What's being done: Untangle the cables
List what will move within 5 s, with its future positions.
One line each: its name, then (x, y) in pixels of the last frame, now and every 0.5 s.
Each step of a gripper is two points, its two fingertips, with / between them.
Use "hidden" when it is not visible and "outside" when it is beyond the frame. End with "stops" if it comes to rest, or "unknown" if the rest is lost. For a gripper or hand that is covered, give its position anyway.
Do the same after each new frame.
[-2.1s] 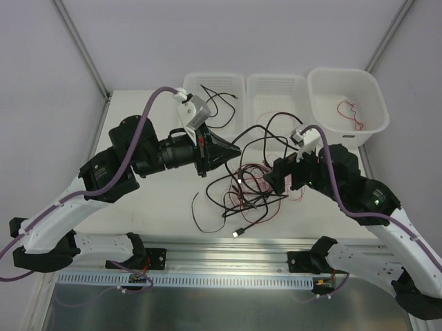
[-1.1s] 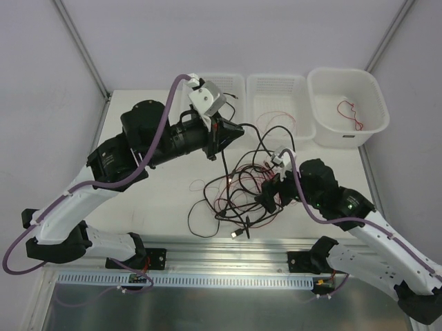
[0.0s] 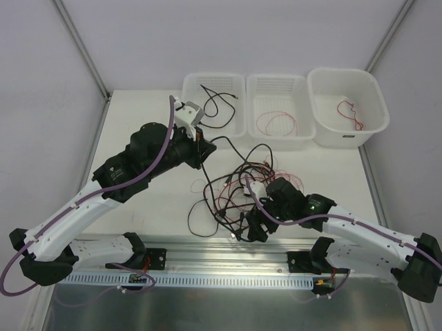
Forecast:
thin black USB cable: (233, 179) (233, 179) (233, 179) (232, 181) (230, 189) (225, 190) (219, 158) (220, 120) (225, 96) (216, 78) (212, 84)
thick black cable: (240, 201) (240, 201) (242, 199) (248, 195) (255, 191) (257, 189) (255, 192) stops
coiled flat black cable: (238, 196) (238, 196) (239, 194) (241, 190) (243, 188) (247, 188) (251, 188) stops
red wire: (246, 192) (246, 192) (249, 189) (253, 185) (256, 183) (264, 181) (268, 180) stops
thin pink wire: (258, 186) (258, 186) (263, 184) (267, 182) (270, 182) (282, 179) (290, 177) stops
robot's left gripper: (215, 144)/(216, 145) (215, 145)/(216, 145) (216, 146)/(217, 146) (218, 155)/(218, 155) (217, 178)/(218, 179) (213, 187)/(213, 188) (208, 127)/(208, 128) (185, 58)/(186, 59) (206, 38)/(207, 38) (190, 8)/(191, 8) outside
robot's right gripper: (248, 238)/(257, 223) (245, 232)/(252, 215) (243, 242)/(246, 235) (243, 214)/(244, 214) (257, 198)/(258, 198) (261, 194)/(261, 194) (255, 214)/(265, 206) (265, 214)/(280, 195) (272, 218)/(286, 197) (271, 214)/(286, 194) (272, 209)/(290, 189)

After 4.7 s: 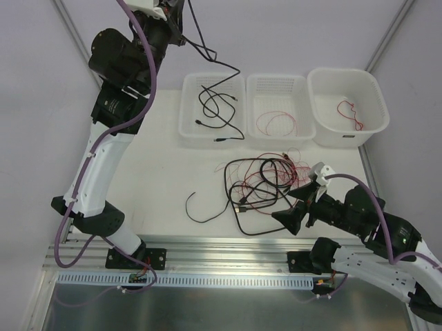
thin black USB cable: (213, 72) (211, 91) (202, 98) (198, 101) (201, 105) (216, 95) (217, 87) (220, 94) (219, 103) (218, 103) (214, 111)
robot's left gripper: outside (174, 3)/(175, 3) (175, 52)/(176, 52) (163, 56)/(164, 57) (168, 63)/(169, 63) (178, 63)/(179, 63) (202, 67)/(203, 67) (210, 79)/(211, 79) (208, 96)/(209, 96) (194, 101)/(195, 100) (185, 114)/(193, 111)
robot's right gripper: (272, 213)/(288, 193) (272, 204)/(291, 185) (246, 175)/(266, 161) (224, 162)/(240, 147) (223, 153)/(226, 149) (224, 127)/(225, 126) (219, 91)/(220, 91) (218, 106)/(223, 104) (224, 125)/(242, 119) (251, 130)/(272, 119) (272, 163)/(295, 152)

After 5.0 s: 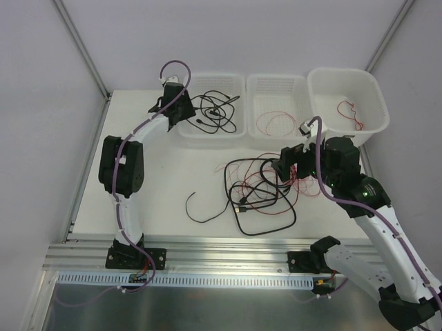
thick black cable: (257, 195) (257, 195) (257, 195) (257, 195) (257, 195) (257, 197) (244, 183) (237, 175) (237, 179) (236, 182) (238, 175)
coiled flat black cable: (253, 188) (253, 188) (253, 188) (253, 188) (253, 188) (253, 189) (248, 193) (246, 196) (247, 198) stops
red wire: (270, 181) (270, 181) (270, 181) (270, 181) (270, 181) (268, 184) (261, 189) (258, 193) stops
thin pink wire: (290, 177) (290, 177) (290, 177) (290, 177) (290, 177) (287, 180) (278, 189) (272, 195) (271, 197) stops
robot's left gripper: (185, 114)/(193, 111) (175, 98)/(196, 90) (198, 165)/(217, 164) (212, 194)/(230, 189) (227, 196)/(234, 194) (230, 192)/(231, 192) (222, 157)/(223, 158) (208, 139)/(208, 140) (213, 147)/(214, 148) (205, 154)/(206, 154) (204, 155)/(205, 155)
robot's right gripper: (273, 164)/(296, 153) (279, 178)/(302, 168) (270, 205)/(290, 197) (269, 209)/(289, 201) (271, 210)/(290, 202) (270, 211)/(290, 204) (265, 204)/(285, 201) (269, 201)/(289, 199) (265, 175)/(285, 171) (261, 169)/(262, 168) (292, 135)/(293, 135)

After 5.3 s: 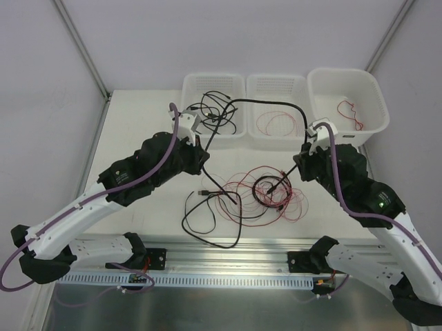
thick black cable: (239, 170) (239, 171) (226, 169) (229, 168) (230, 167) (229, 168) (229, 171) (232, 174) (219, 168) (221, 169) (225, 172)
coiled flat black cable: (247, 200) (247, 200) (246, 198) (244, 197) (244, 197) (244, 197) (246, 197) (248, 196) (241, 206) (236, 214) (236, 214)
red wire: (256, 195) (256, 195) (256, 195) (253, 194) (253, 194) (252, 195) (248, 193) (240, 192) (227, 201) (221, 207) (222, 208)
thin pink wire: (268, 198) (268, 198) (270, 196) (265, 196) (265, 196) (264, 196) (265, 197) (262, 198) (255, 201) (255, 206) (256, 208)
robot's left gripper: (208, 153)/(209, 154) (205, 148)/(206, 148) (208, 126)/(209, 126) (209, 123)/(210, 124) (209, 125)/(210, 125) (210, 129)/(211, 129) (201, 140)/(202, 140) (195, 137)/(196, 137) (176, 142)/(177, 143) (194, 147)/(198, 147) (182, 173)/(203, 174)
robot's right gripper: (296, 156)/(297, 156) (287, 154)/(287, 154) (241, 179)/(255, 172) (245, 197)/(260, 184) (228, 200)/(242, 183) (225, 178)/(229, 174) (248, 157)/(248, 157) (247, 147)/(247, 146) (225, 129)/(226, 128) (251, 125)/(252, 125) (249, 118)/(250, 117)

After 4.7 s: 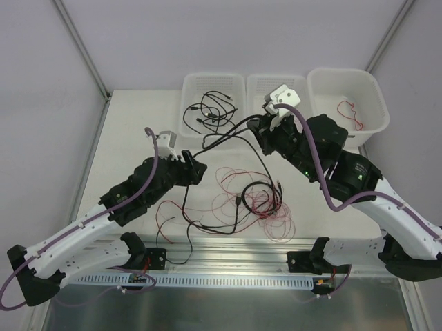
thick black cable: (227, 172) (224, 171) (222, 167) (224, 160) (226, 155) (224, 151) (219, 150) (214, 152) (212, 157) (217, 166) (222, 167)
red wire: (222, 208) (222, 208) (223, 206) (227, 200) (229, 195) (226, 194) (222, 197) (218, 205) (217, 211) (220, 212) (221, 212)
thin pink wire: (257, 208) (255, 209) (254, 209) (250, 210) (244, 210) stops
robot's left gripper: (191, 163)/(205, 164) (181, 176)/(200, 179) (195, 181)/(196, 182) (197, 125)/(198, 126) (201, 133)/(202, 134) (201, 127)/(202, 128) (187, 116)/(188, 117) (153, 107)/(154, 108) (170, 107)/(171, 108) (195, 120)/(196, 121) (204, 123)/(205, 124)
robot's right gripper: (249, 121)/(250, 121) (248, 118)/(249, 118) (256, 128)/(257, 128) (259, 150)/(260, 150) (263, 155)/(264, 154) (267, 155)/(268, 155) (268, 157)/(269, 157) (265, 154)/(266, 154) (255, 165)/(256, 165) (235, 193)/(250, 180) (234, 210)/(249, 188)

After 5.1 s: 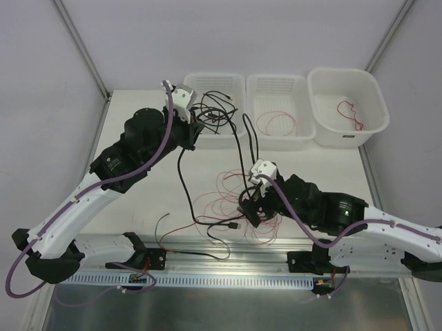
thick black cable: (223, 167) (223, 166) (225, 167) (226, 168) (225, 167) (217, 166) (212, 164) (207, 149) (206, 138) (202, 147) (201, 154)
red wire: (221, 212) (221, 212) (221, 212) (221, 212) (224, 210) (241, 200) (248, 199) (253, 199) (253, 198) (251, 195) (251, 195)
robot's left gripper: (203, 123)/(204, 123) (200, 123)/(201, 124) (206, 129)/(207, 130) (207, 132)/(208, 133) (204, 132)/(205, 132) (184, 134)/(185, 134) (176, 136)/(177, 136) (160, 110)/(161, 110) (170, 91)/(171, 91) (159, 102)/(161, 102) (159, 114)/(160, 114)
robot's right gripper: (238, 207)/(255, 184) (259, 205)/(277, 181) (211, 234)/(212, 205) (191, 249)/(186, 224) (186, 235)/(186, 235) (228, 211)/(229, 211) (255, 201)/(255, 201) (271, 205)/(271, 204) (264, 206)/(284, 194) (260, 175)/(277, 171) (249, 171)/(257, 170)

